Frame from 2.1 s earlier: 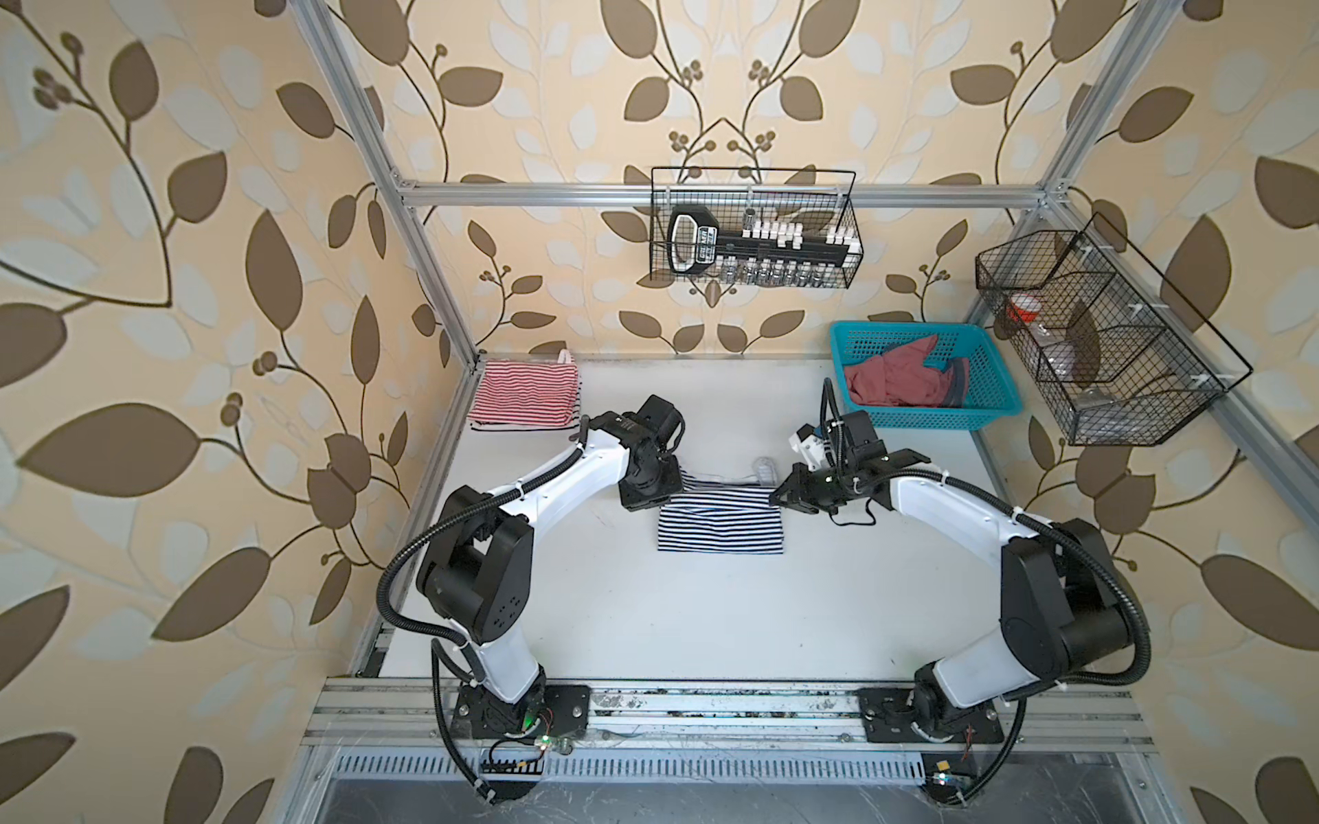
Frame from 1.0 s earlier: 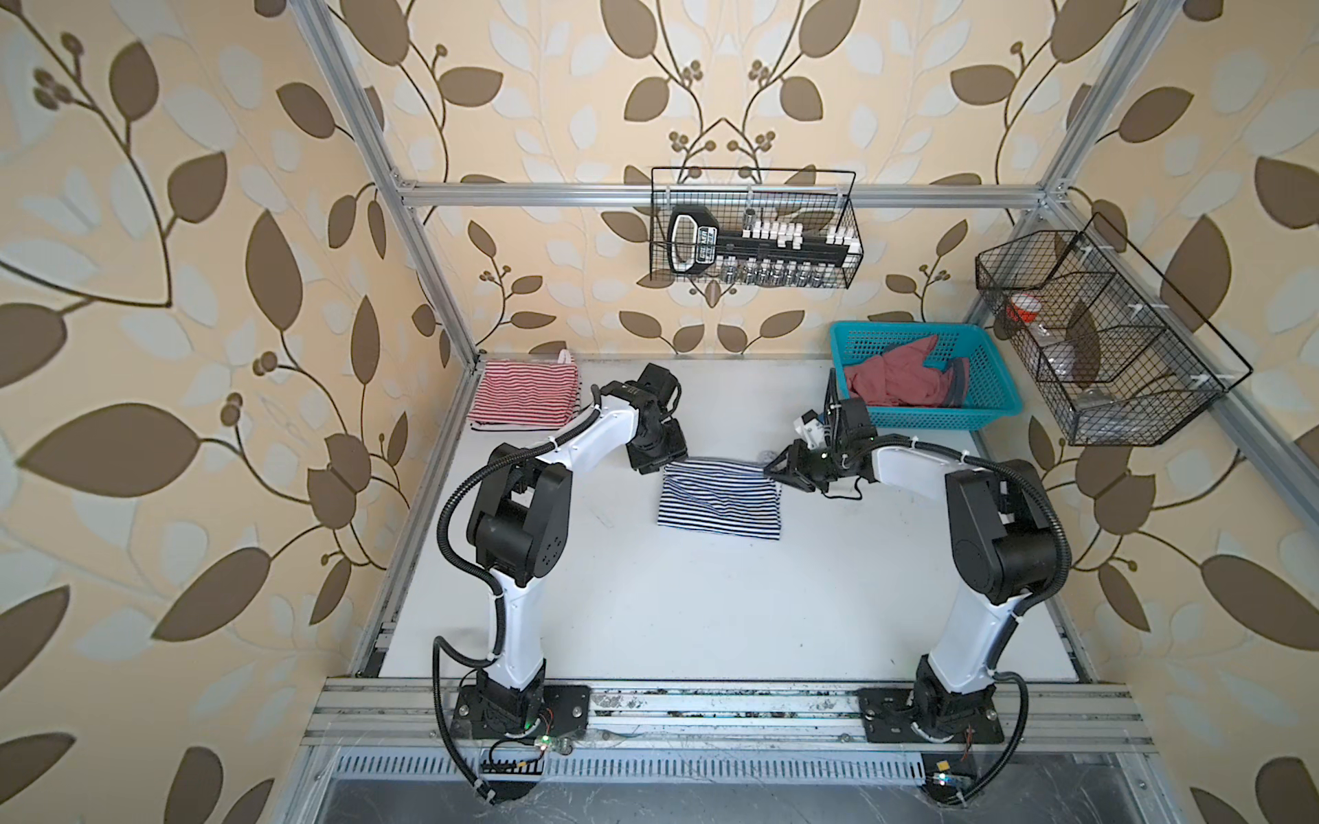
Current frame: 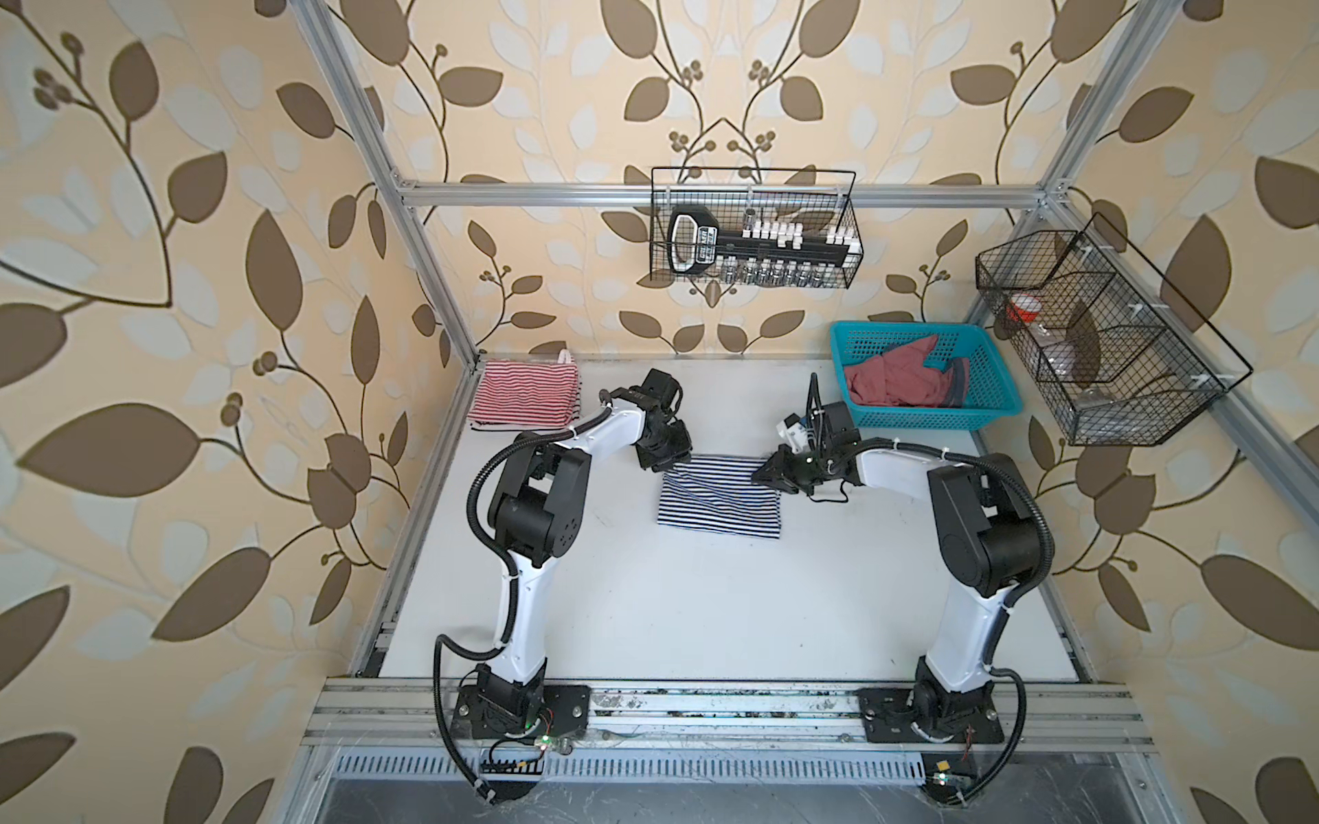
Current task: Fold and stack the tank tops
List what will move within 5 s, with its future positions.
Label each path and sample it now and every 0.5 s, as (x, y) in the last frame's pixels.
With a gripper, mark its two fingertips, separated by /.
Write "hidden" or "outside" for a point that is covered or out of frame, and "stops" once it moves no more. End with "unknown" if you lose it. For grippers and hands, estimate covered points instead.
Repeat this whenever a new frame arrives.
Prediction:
navy and white striped tank top: (719, 494) (719, 494) (719, 494) (719, 494) (720, 494) (730, 492) (726, 491) (694, 473) (642, 422) (594, 397) (570, 384)
robot's left gripper: (674, 465)/(690, 458) (668, 464)/(691, 454) (638, 477)/(670, 471) (654, 489)/(684, 481) (673, 483)/(701, 475) (689, 484)/(707, 479) (696, 483)/(698, 482) (659, 448)/(661, 448) (610, 384)/(612, 384) (569, 365)/(571, 365) (558, 345)/(560, 345)
robot's right gripper: (753, 477)/(757, 479) (759, 472)/(766, 476) (773, 472)/(785, 477) (775, 500)/(789, 507) (768, 497)/(782, 504) (757, 494)/(769, 500) (756, 492)/(769, 498) (789, 513)/(804, 521) stops

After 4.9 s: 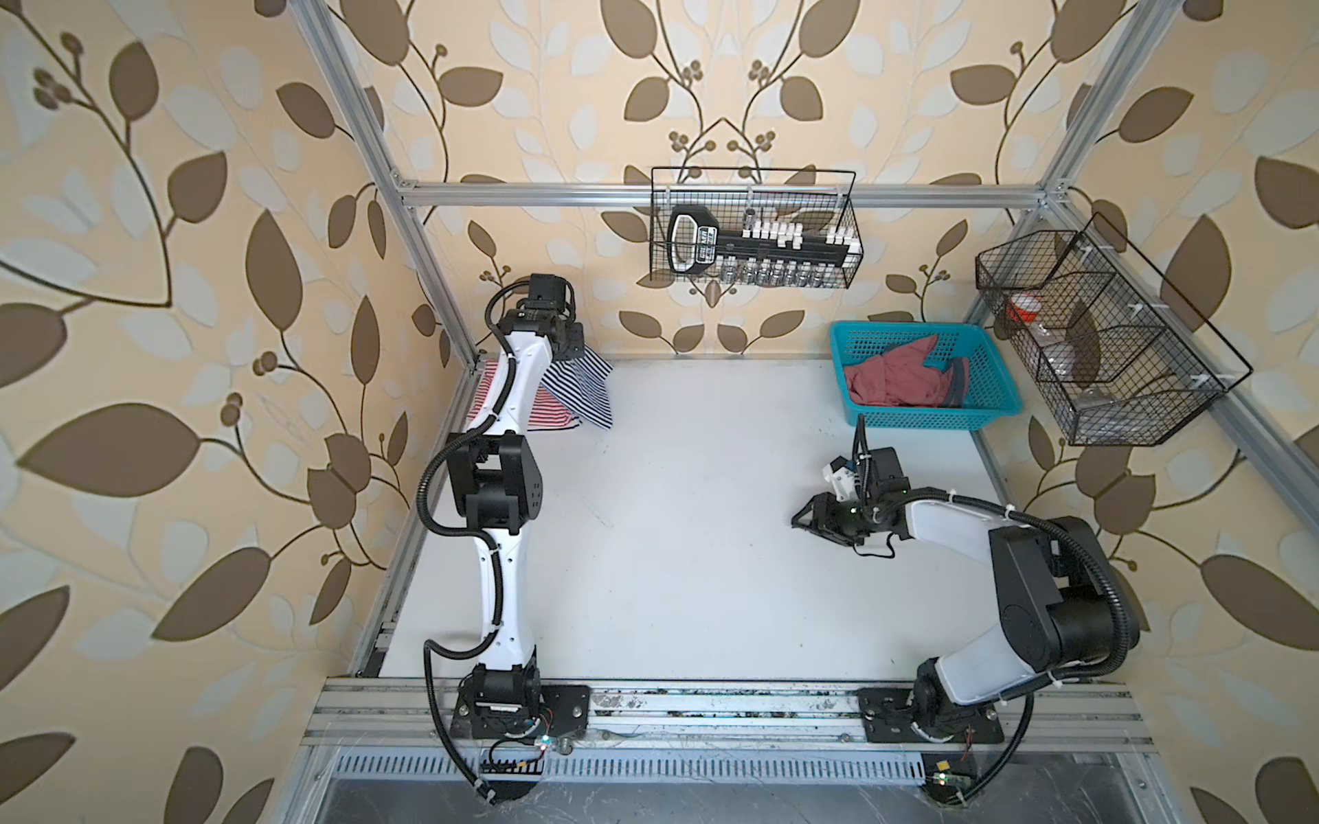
navy and white striped tank top: (575, 385) (550, 379) (540, 379) (533, 389) stops
robot's left gripper: (561, 346)/(563, 346) (536, 338)/(538, 338) (522, 342)/(524, 341) (513, 370)/(514, 369) (486, 375)/(515, 365) (450, 391)/(488, 374) (542, 310)/(588, 299) (621, 393)/(664, 386) (633, 399)/(678, 395) (626, 407)/(673, 404) (619, 407)/(666, 404)
robot's right gripper: (793, 522)/(810, 529) (789, 523)/(805, 530) (785, 520)/(801, 527) (782, 521)/(797, 527) (775, 520)/(792, 526) (789, 514)/(807, 519) (874, 378)/(895, 384) (861, 378)/(883, 386) (856, 391)/(856, 391) (868, 360)/(869, 360) (904, 295)/(905, 295)

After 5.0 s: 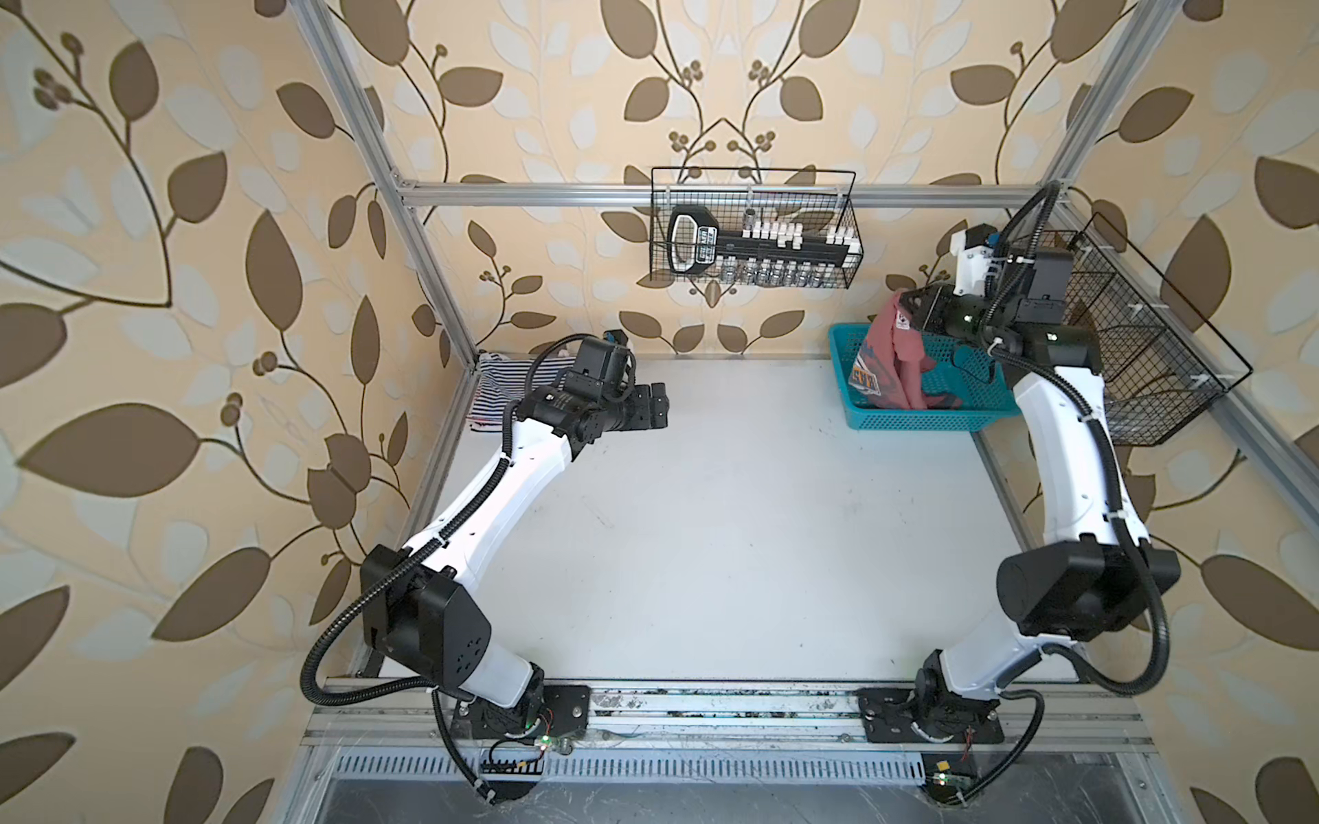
red tank top with gray trim: (892, 360) (884, 342) (795, 472) (719, 554) stops
robot's left gripper: (619, 407)/(666, 404) (612, 402)/(661, 398) (612, 410)/(657, 405) (627, 437)/(667, 429) (695, 448)/(731, 447) (698, 488)/(727, 491) (704, 517)/(720, 519) (712, 491)/(713, 491) (661, 455)/(662, 455) (666, 468)/(667, 468) (665, 471)/(665, 471)
robot's right gripper: (904, 295)/(905, 295) (926, 242)/(926, 242) (829, 306)/(830, 306) (735, 449)/(738, 450) (757, 412)/(774, 414) (746, 557)/(766, 553) (738, 570)/(748, 568) (773, 537)/(781, 536) (828, 556)/(839, 557) (789, 577)/(808, 574) (787, 593)/(807, 588)

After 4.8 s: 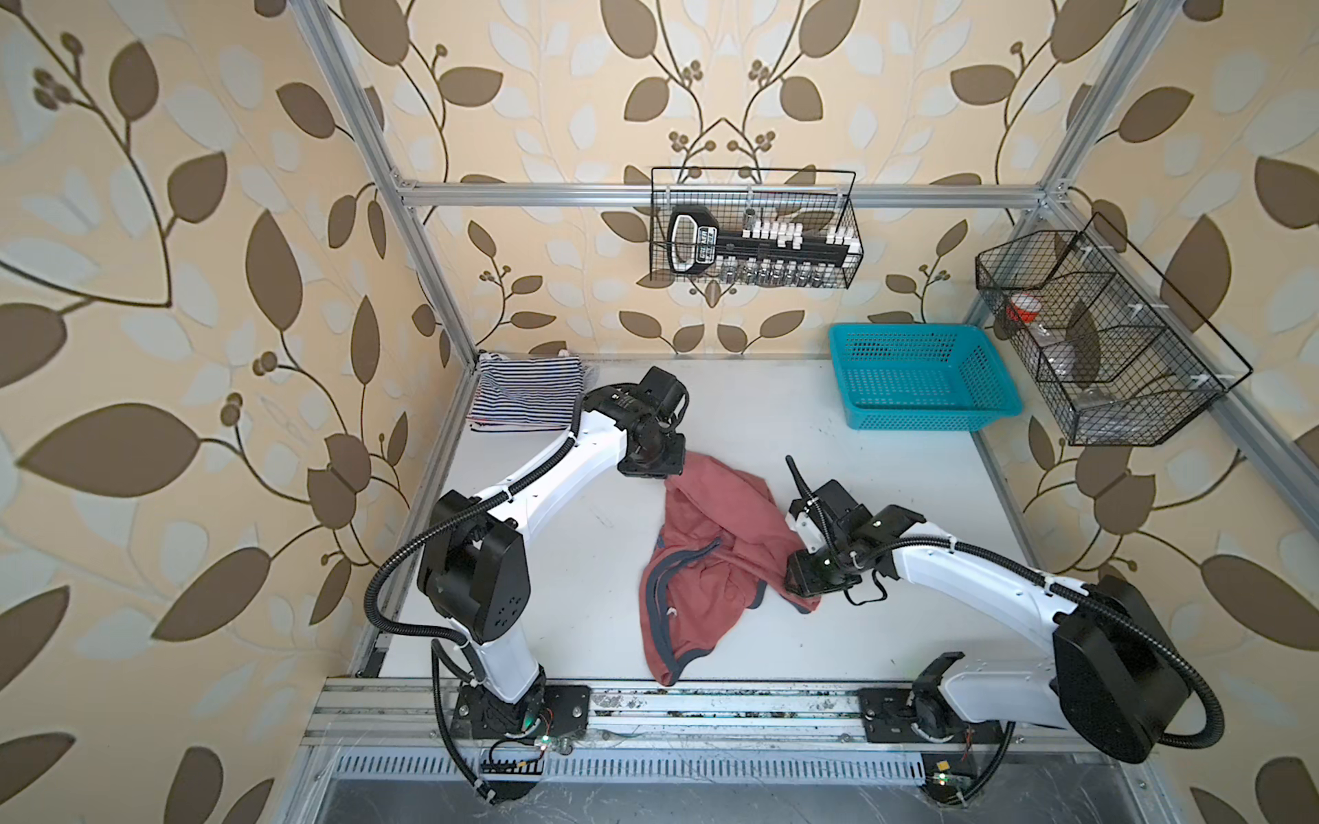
red tank top with gray trim: (721, 554) (721, 554) (721, 554) (719, 546) (709, 506) (699, 465) (726, 483) (733, 520) (740, 556) stops
robot's left gripper: (665, 470)/(666, 470) (663, 473)/(664, 473) (661, 473)/(662, 473) (659, 471)/(660, 471) (656, 391)/(657, 391) (573, 373)/(574, 373) (656, 398)/(657, 398) (686, 494)/(686, 494) (685, 463)/(711, 466) (690, 460)/(717, 457) (705, 452)/(730, 446)
robot's right gripper: (786, 587)/(807, 583) (793, 594)/(804, 592) (798, 591)/(805, 590) (805, 587)/(805, 587) (845, 401)/(846, 401) (911, 354)/(912, 354) (873, 380)/(873, 380) (806, 482)/(806, 482) (804, 471)/(804, 471) stops

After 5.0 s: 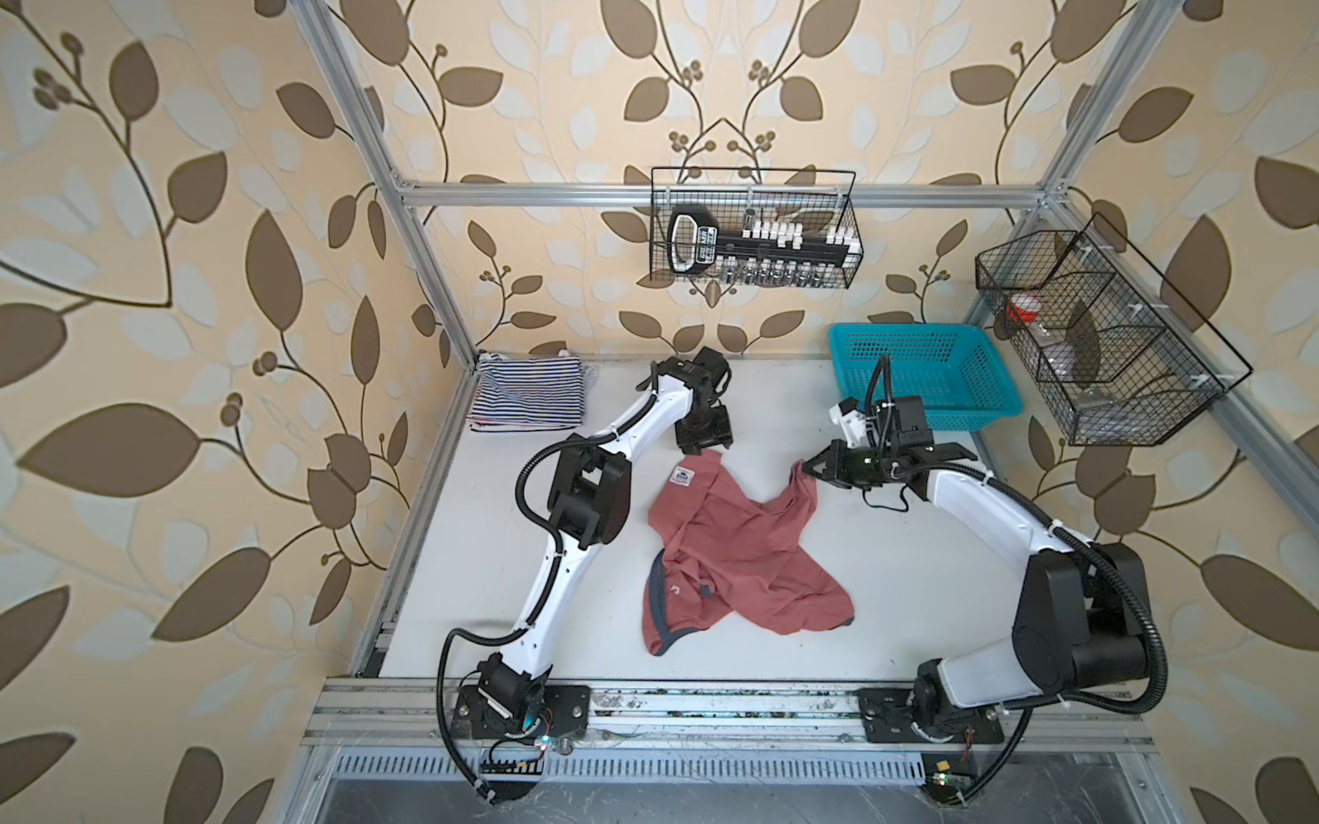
red tank top with gray trim: (740, 554) (740, 555) (740, 556) (740, 552) (739, 477) (734, 446) (679, 463) (642, 464) (667, 469) (682, 487) (698, 505)
robot's left gripper: (705, 452)/(730, 446) (718, 462)/(737, 456) (722, 462)/(731, 460) (720, 459)/(721, 459) (644, 326)/(645, 326) (525, 340)/(525, 340) (416, 312)/(417, 312) (333, 215)/(334, 215) (439, 223)/(440, 222) (630, 292)/(630, 292) (671, 334)/(671, 334)
robot's right gripper: (804, 467)/(804, 467) (807, 474)/(807, 474) (809, 476)/(810, 477) (812, 478)/(812, 478) (869, 390)/(869, 390) (969, 359)/(969, 359) (1007, 371)/(1007, 371) (1016, 440)/(1016, 440) (971, 420)/(971, 420) (876, 402)/(876, 402) (849, 437)/(850, 437)

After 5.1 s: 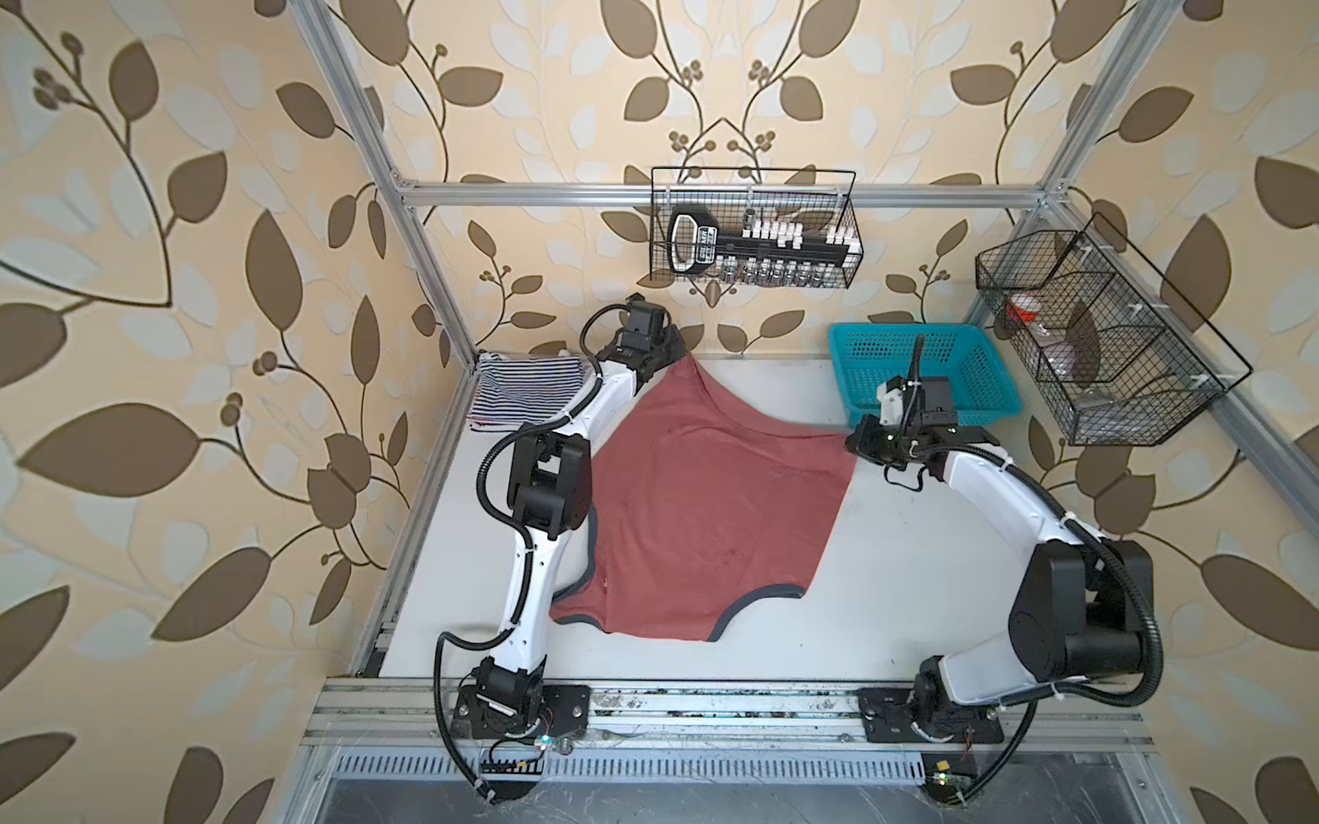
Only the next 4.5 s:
robot's left gripper: (673, 341)/(673, 341) (665, 320)/(684, 303) (633, 368)/(633, 368) (630, 507)/(631, 507) (628, 503)/(629, 503) (644, 459)/(644, 459) (644, 424)/(652, 424) (653, 480)/(657, 481) (638, 544)/(642, 545) (638, 545)/(642, 545)
robot's right gripper: (848, 441)/(848, 441) (839, 432)/(850, 438) (808, 432)/(810, 433) (779, 510)/(779, 510) (781, 550)/(781, 550) (728, 614)/(728, 614) (694, 555)/(702, 555) (796, 578)/(817, 576) (794, 591)/(817, 587) (803, 591)/(808, 590)

